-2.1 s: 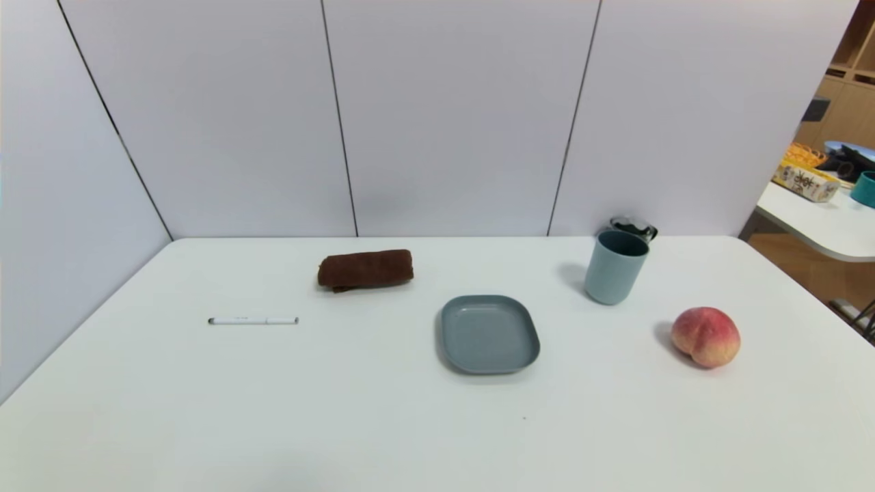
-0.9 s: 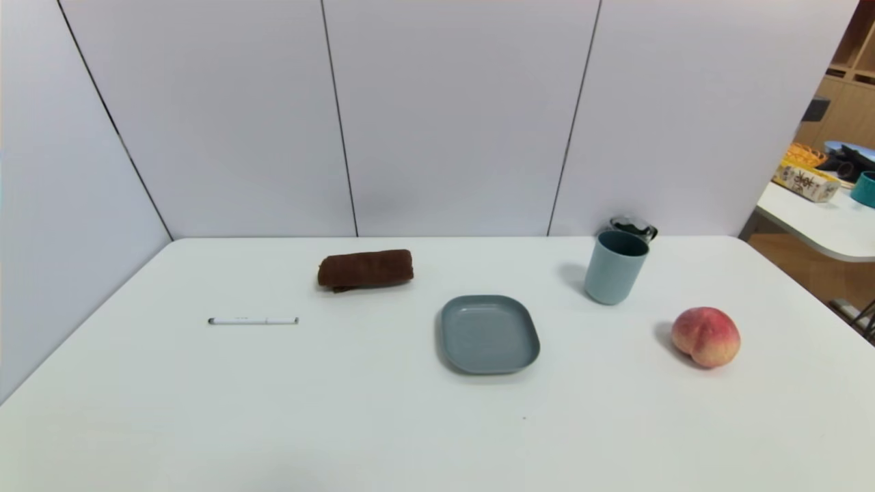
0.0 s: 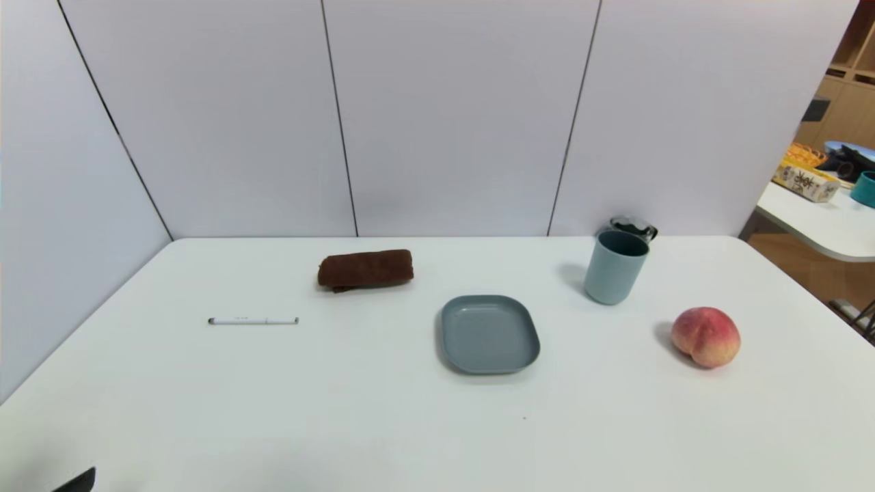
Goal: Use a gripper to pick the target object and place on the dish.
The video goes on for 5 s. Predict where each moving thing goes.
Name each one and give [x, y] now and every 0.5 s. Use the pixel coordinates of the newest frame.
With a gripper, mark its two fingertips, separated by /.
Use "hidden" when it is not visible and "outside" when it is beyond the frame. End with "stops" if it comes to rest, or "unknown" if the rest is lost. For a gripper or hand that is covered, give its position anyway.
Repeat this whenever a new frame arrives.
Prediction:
rolled brown towel: [365, 269] [365, 269] [365, 269] [365, 269] [365, 269] [365, 269] [365, 269] [365, 271] [364, 272] [394, 280] [436, 291]
robot's left gripper: outside/[93, 460] [154, 267]/[204, 326] [277, 227]/[304, 273] [324, 229]/[342, 272] [368, 234]/[378, 275] [377, 244]/[388, 281] [372, 255]/[383, 290] [372, 260]/[381, 290] [375, 269]/[377, 277] [374, 263]/[377, 271] [422, 263]/[423, 273]

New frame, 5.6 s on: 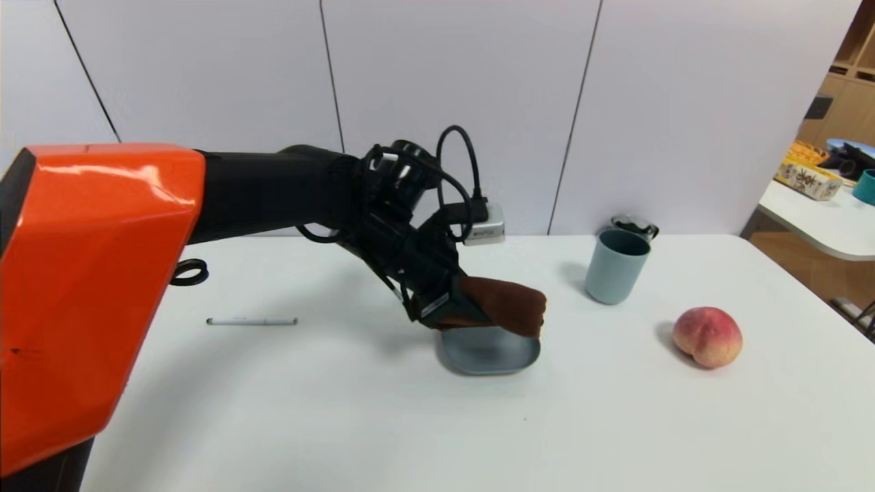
rolled brown towel: [487, 305] [491, 312] [493, 318] stops
robot's left gripper: [488, 302]/[490, 315] [496, 312]/[499, 324] [496, 305]/[505, 334] [494, 290]/[507, 335] [462, 269]/[477, 323] [310, 281]/[325, 344] [178, 322]/[219, 394] [37, 391]/[110, 476] outside outside outside

